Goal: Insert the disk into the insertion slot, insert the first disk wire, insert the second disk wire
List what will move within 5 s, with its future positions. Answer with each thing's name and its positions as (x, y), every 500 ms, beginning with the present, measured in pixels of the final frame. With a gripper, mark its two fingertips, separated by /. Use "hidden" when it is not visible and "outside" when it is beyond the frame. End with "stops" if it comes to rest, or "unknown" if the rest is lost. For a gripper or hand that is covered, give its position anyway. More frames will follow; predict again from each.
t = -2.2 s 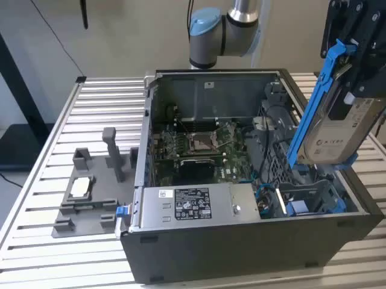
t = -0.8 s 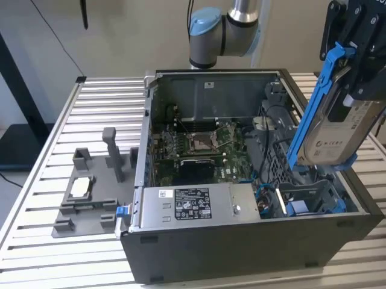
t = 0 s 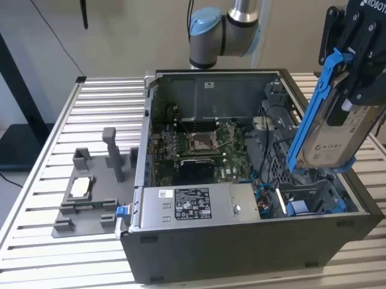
hard disk in blue caddy: (341, 117) (340, 120) (339, 124) (338, 128) (337, 131) (335, 135) (334, 139) (332, 143) (330, 147) (329, 151) (327, 152)
black two-finger gripper: (334, 125)/(330, 114) (334, 128)/(330, 118) (334, 131)/(329, 121) (334, 135)/(330, 125) (334, 139)/(330, 129) (333, 143)/(329, 133) (332, 147)/(328, 137) (330, 151)/(326, 141) (328, 154)/(324, 145) (327, 157)/(323, 148) (325, 158)/(321, 149)

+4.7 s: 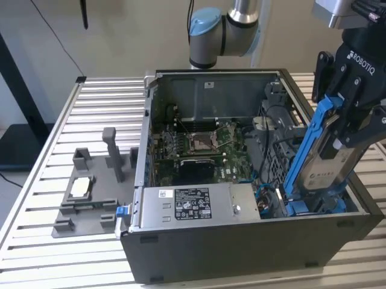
hard disk in blue caddy: (328, 151) (327, 152) (325, 154) (324, 157) (323, 159) (322, 162) (321, 165) (320, 167) (319, 170) (319, 172) (315, 180)
black two-finger gripper: (326, 158)/(322, 148) (324, 159)/(320, 149) (323, 161)/(318, 151) (321, 163)/(317, 154) (319, 166)/(315, 156) (317, 169)/(313, 159) (315, 171)/(311, 162) (313, 174)/(309, 164) (311, 176)/(308, 166) (311, 177)/(307, 167) (312, 178)/(305, 163)

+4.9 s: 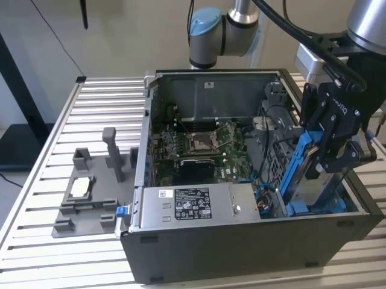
hard disk in blue caddy: (317, 176) (306, 198) (300, 212) stops
black two-finger gripper: (311, 178)/(306, 164) (313, 179)/(303, 160) (314, 177)/(302, 155) (316, 168)/(303, 146) (314, 160)/(302, 139) (311, 154)/(300, 134) (310, 152)/(298, 132) (308, 150)/(297, 130) (306, 148)/(296, 129) stops

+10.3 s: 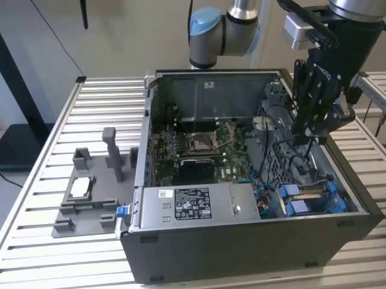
black disk wire with connector: (285, 143) (285, 143) (285, 143) (285, 143) (285, 143) (285, 144) (286, 144) (287, 146) (290, 148) (293, 151) (295, 152)
black two-finger gripper: (300, 144)/(296, 134) (299, 144)/(296, 137) (298, 144)/(296, 139) (298, 144)/(296, 139) (297, 143)/(296, 140) (298, 145)/(297, 141) (299, 147)/(298, 143) (302, 151)/(300, 147) (305, 156)/(304, 153) (309, 162)/(307, 158) (312, 166)/(311, 162)

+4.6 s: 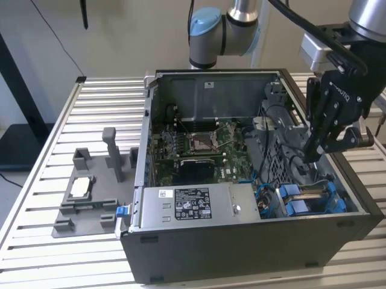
black disk wire with connector: (293, 151) (295, 153) (298, 154) (300, 155) (302, 157) (302, 158) (303, 159) stops
black two-finger gripper: (309, 163)/(308, 159) (312, 166)/(311, 163) (315, 170)/(314, 166) (318, 173)/(317, 170) (318, 176)/(317, 173) (319, 179)/(317, 176) (320, 182)/(318, 178) (320, 184)/(319, 181) stops

